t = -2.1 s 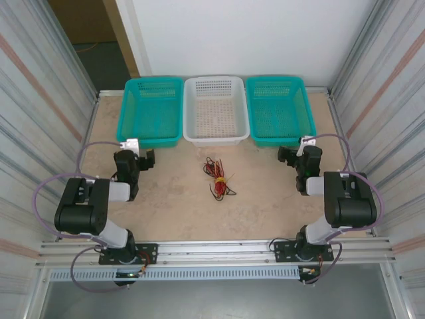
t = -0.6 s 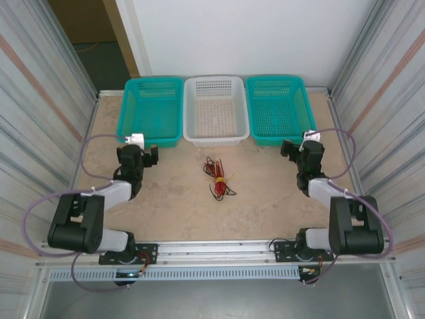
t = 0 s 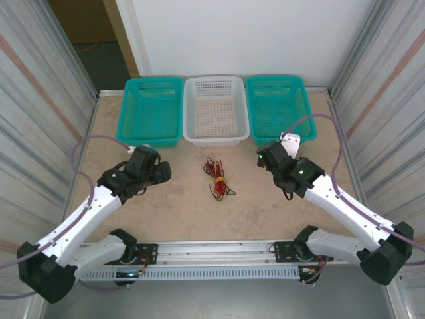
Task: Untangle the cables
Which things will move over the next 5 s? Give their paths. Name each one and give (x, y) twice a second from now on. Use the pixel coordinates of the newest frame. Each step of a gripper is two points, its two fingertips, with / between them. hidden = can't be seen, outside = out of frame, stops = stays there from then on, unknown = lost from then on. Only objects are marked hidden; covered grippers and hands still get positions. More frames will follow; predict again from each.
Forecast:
tangled cable bundle: (218, 178) (218, 178) (218, 178) (216, 172) (212, 158) (207, 157) (203, 156) (200, 155) (199, 156) (194, 162) (193, 162)
yellow cable: (220, 179) (220, 179) hidden hidden (216, 159) (211, 157) (205, 155) (201, 155) (200, 157) (195, 161) (194, 161)
black cable: (218, 181) (218, 181) (218, 181) (216, 176) (213, 165) (209, 164) (205, 164) (202, 164) (201, 164) (195, 170) (194, 171)
red cable: (218, 177) (218, 177) (218, 177) (217, 171) (212, 156) (207, 153) (202, 151) (198, 151) (197, 153) (193, 158) (193, 158)
robot's left gripper: (145, 174)/(165, 170) (162, 171)/(181, 167) (165, 170)/(183, 164) (166, 170)/(185, 164) (184, 154)/(201, 147) (193, 157)/(208, 149) (188, 161)/(197, 149) (187, 157)/(193, 147) (179, 158)/(188, 148) (182, 157)/(189, 148) (185, 152)/(187, 150)
robot's right gripper: (269, 153)/(296, 159) (224, 179)/(246, 177) (213, 189)/(228, 189) (220, 190)/(224, 190) (222, 167)/(224, 167) (218, 165)/(219, 164) (213, 162)/(214, 161) (207, 164)/(208, 164) (206, 166)/(208, 165) (200, 171)/(202, 170) (199, 171)/(200, 170)

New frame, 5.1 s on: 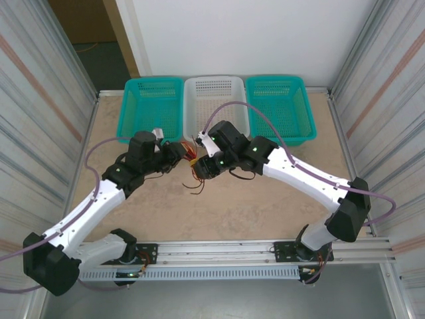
tangled cable bundle: (193, 162) (195, 162) (198, 163) (208, 149) (207, 132) (193, 120) (187, 121) (197, 130) (195, 120) (171, 110) (151, 119)
yellow cable: (194, 161) (195, 160) (196, 158) (208, 148) (209, 134) (197, 126) (195, 122) (208, 122) (202, 121) (192, 121) (214, 122)
black cable: (193, 171) (195, 170) (198, 168) (207, 157) (206, 141) (194, 126) (190, 126) (199, 138) (197, 128) (176, 115) (156, 122)
red cable: (193, 158) (194, 158) (196, 158) (207, 143) (205, 125) (190, 114) (184, 115) (194, 123) (192, 114) (168, 105) (148, 117)
robot's left gripper: (185, 152)/(187, 150) (185, 148)/(187, 146) (188, 149)/(190, 147) (202, 136)/(203, 135) (200, 116)/(201, 115) (181, 104)/(182, 103) (174, 110)/(176, 109) (190, 123)/(192, 123) (187, 108)/(188, 108) (152, 94)/(154, 93) (131, 116)/(133, 115)
robot's right gripper: (196, 171)/(203, 166) (201, 154)/(214, 149) (208, 151)/(208, 151) (220, 137)/(220, 137) (215, 140)/(215, 140) (209, 154)/(209, 154) (214, 126)/(214, 126) (242, 90)/(242, 90) (222, 119)/(223, 120) (221, 144)/(221, 144) (281, 114)/(281, 115)

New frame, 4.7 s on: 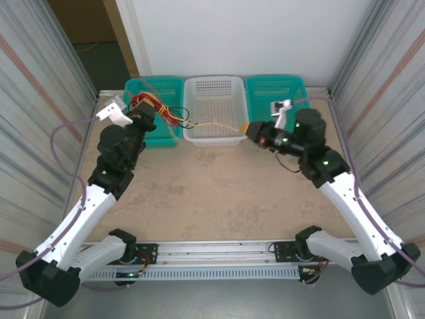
tangled cable bundle: (159, 109) (146, 126) (170, 149) (193, 172) (198, 175) (200, 176) (202, 175) (204, 174) (205, 176) stops
yellow cable: (192, 122) (229, 123) (262, 113) (296, 103) (288, 97) (280, 97) (278, 100) (282, 104) stops
black cable: (166, 112) (149, 128) (170, 153) (191, 177) (195, 181) (197, 181) (198, 180) (199, 179) (191, 184) (186, 185) (185, 185)
red cable: (156, 105) (143, 125) (168, 148) (192, 171) (197, 174) (198, 174) (200, 174) (202, 173) (206, 177) stops
robot's left gripper: (144, 101)/(147, 99) (131, 125)/(133, 123) (134, 147)/(136, 145) (183, 164)/(185, 163) (187, 164)/(190, 163) (188, 164)/(190, 163) (190, 167)/(192, 166) (192, 162)/(194, 162) (184, 162)/(202, 156) (178, 175)/(183, 172) (186, 179)/(189, 177)
robot's right gripper: (243, 127)/(243, 128) (298, 108)/(298, 108) (338, 82)/(338, 83) (352, 57)/(352, 57) (330, 54)/(330, 55) (317, 57)/(317, 58) (317, 82)/(320, 93) (312, 97)/(319, 107) (234, 159)/(250, 159) (216, 178)/(225, 179) (212, 180)/(218, 180)

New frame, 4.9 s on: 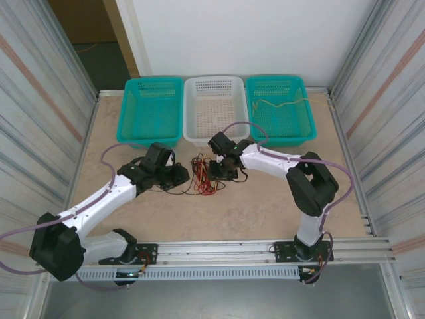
tangled cable bundle: (205, 177) (209, 179) (208, 179) (208, 183) (212, 182) (214, 179) (214, 179) (214, 170) (215, 163) stops
black cable: (186, 185) (183, 185) (183, 185) (186, 187) (198, 178) (205, 166) (204, 153) (201, 138) (199, 129) (203, 128) (204, 125)
red cable: (205, 177) (209, 179) (209, 180) (209, 183) (214, 183) (215, 181) (214, 181) (214, 171) (216, 163) stops
robot's left gripper: (186, 179)/(189, 178) (181, 184)/(188, 181) (190, 183)/(196, 181) (196, 181)/(196, 181) (203, 164)/(203, 164) (211, 149)/(211, 149) (206, 135)/(206, 135) (199, 123)/(199, 123) (202, 118)/(202, 118) (201, 114)/(201, 114) (194, 123)/(194, 123)
robot's right gripper: (211, 178)/(218, 179) (220, 182)/(222, 182) (221, 175)/(228, 175) (223, 164)/(228, 164) (214, 153)/(223, 153) (209, 155)/(220, 155) (215, 172)/(223, 173) (223, 167)/(236, 169) (211, 131)/(226, 131) (226, 118)/(235, 118) (255, 114)/(256, 114)

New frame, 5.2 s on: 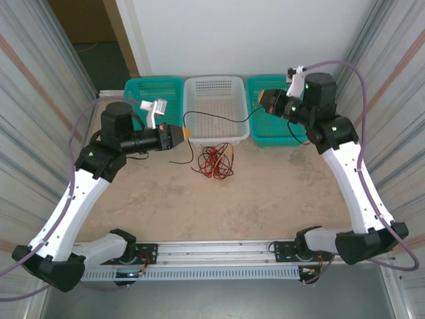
black cable: (205, 124) (240, 106) (246, 93) (241, 68) (231, 80) (221, 104) (216, 123) stops
robot's left gripper: (190, 134)/(190, 134) (185, 142)/(196, 139) (183, 149)/(193, 145) (183, 160)/(192, 156) (183, 161)/(192, 157) (183, 162)/(193, 157) (185, 163)/(194, 159) (202, 169)/(211, 167) (216, 172)/(219, 171) (205, 182)/(216, 181) (197, 180)/(206, 174)
robot's right gripper: (261, 96)/(261, 96) (265, 46)/(265, 47) (273, 17)/(273, 17) outside/(277, 0) (255, 16)/(255, 17) (238, 52)/(239, 53) (235, 69)/(245, 76) (241, 141)/(253, 143) (246, 163)/(256, 166) (227, 165)/(236, 168) (219, 161)/(229, 164)

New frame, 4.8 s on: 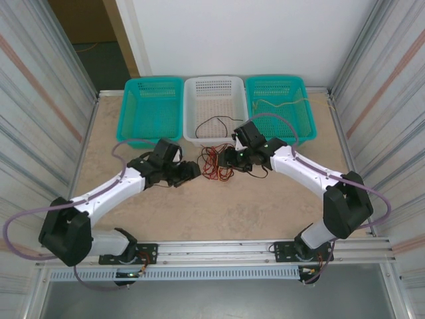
tangled cable bundle: (216, 163) (219, 166) (225, 176) (224, 178) (217, 172) (216, 171) (215, 174) (213, 176) stops
red cable: (214, 166) (215, 168) (220, 173) (218, 168) (207, 149) (207, 144) (211, 143) (215, 136) (221, 125) (232, 114) (246, 106)
robot's left gripper: (191, 179)/(200, 174) (208, 175)/(211, 173) (214, 173)/(215, 173) (210, 157)/(211, 157) (198, 130)/(198, 130) (204, 127)/(204, 127) (209, 123)/(209, 123) (207, 121)/(207, 121) (201, 150)/(212, 147) (227, 160)/(232, 160) (218, 167)/(219, 167)
robot's right gripper: (219, 163)/(229, 165) (221, 162)/(230, 165) (224, 159)/(234, 162) (219, 163)/(229, 166) (236, 166)/(246, 169) (220, 140)/(232, 139) (209, 142)/(220, 140) (218, 134)/(219, 133) (234, 112)/(234, 111) (239, 107)/(239, 107) (272, 93)/(272, 93)

